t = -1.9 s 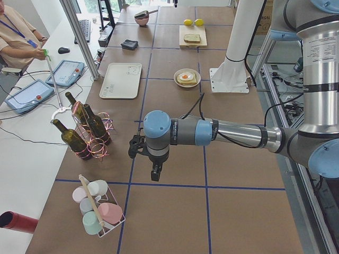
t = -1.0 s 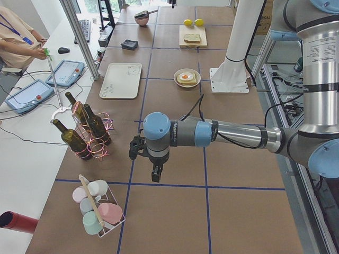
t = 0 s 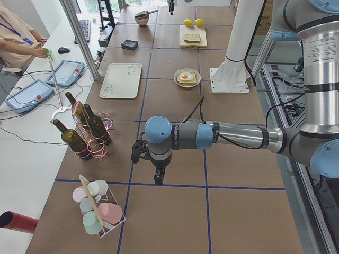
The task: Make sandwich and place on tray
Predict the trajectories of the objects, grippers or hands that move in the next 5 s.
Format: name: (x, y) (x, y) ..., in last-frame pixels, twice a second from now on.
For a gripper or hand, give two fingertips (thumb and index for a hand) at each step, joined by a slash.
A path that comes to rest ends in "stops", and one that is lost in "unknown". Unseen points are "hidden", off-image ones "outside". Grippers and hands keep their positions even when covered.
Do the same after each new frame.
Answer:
plain bread slice: (192, 38) (192, 38) (192, 38) (192, 38) (192, 38) (192, 38) (192, 39) (191, 40) (190, 41) (187, 51) (183, 62)
robot's right gripper: (172, 20)/(171, 17) (180, 33)/(179, 30) (187, 35)/(186, 32) (189, 36)/(188, 33) (190, 38)/(189, 36) (190, 38)/(190, 37) (190, 38)/(190, 38) (191, 37)/(191, 37) (189, 37)/(189, 37) (180, 46)/(180, 46) (179, 60)/(179, 60)

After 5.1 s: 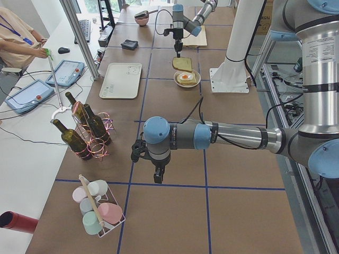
plain bread slice: (182, 64) (184, 68) (185, 72) (186, 76) stops
hand on the left: (46, 50)/(48, 53) (46, 50)/(48, 53) (46, 50)/(48, 53) (46, 50)/(48, 53) (33, 38)/(34, 39) (15, 21)/(15, 20) (1, 8)/(1, 5) (2, 9)/(1, 5) (4, 10)/(5, 6) outside outside
robot's left gripper: (161, 180)/(165, 161) (161, 179)/(165, 160) (160, 179)/(165, 160) (157, 175)/(162, 156) (146, 156)/(153, 139) (134, 135)/(143, 119) (135, 115)/(144, 102) (153, 95)/(159, 83) (168, 88)/(170, 76) (176, 89)/(176, 80) (182, 93)/(182, 84)
robot's right gripper: (180, 62)/(180, 62) (183, 70)/(183, 70) (183, 71)/(182, 71) (170, 62)/(169, 60) (162, 43)/(160, 39) (166, 21)/(163, 18) (172, 12)/(170, 9) (173, 12)/(172, 9) (173, 5)/(171, 0) (174, 2)/outside (174, 3)/outside

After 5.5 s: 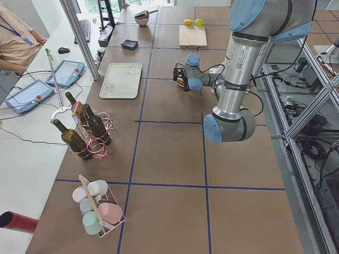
plain bread slice: (186, 76) (186, 76) (185, 75) (174, 73) (154, 70) (134, 67) (128, 72) (123, 76) stops
white plate with egg on toast: (187, 78) (187, 78) (186, 77) (174, 74) (154, 71) (135, 69) (128, 74) (123, 78) stops
robot's left gripper: (185, 92)/(185, 85) (186, 90)/(186, 87) (186, 88)/(186, 87) (180, 84)/(180, 83) (156, 80)/(156, 79) (131, 77)/(131, 77) (122, 84)/(122, 83) (121, 88)/(123, 82) (122, 87)/(125, 76) (140, 98)/(145, 87) (145, 136)/(154, 123)

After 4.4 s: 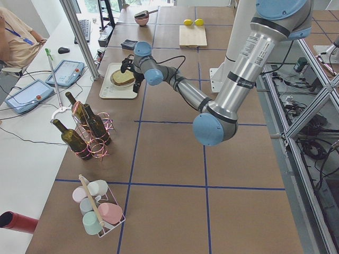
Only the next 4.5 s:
hand on the left: outside outside outside (3, 8)/(5, 5) (4, 8)/(6, 4) (4, 8)/(7, 4) (7, 10)/(10, 6) (18, 19)/(21, 16) (29, 32)/(32, 31) (39, 46)/(42, 49)
robot's left gripper: (136, 93)/(141, 82) (142, 125)/(151, 113) (161, 172)/(169, 155) (175, 190)/(179, 170) (166, 185)/(170, 166) (162, 182)/(168, 163) stops

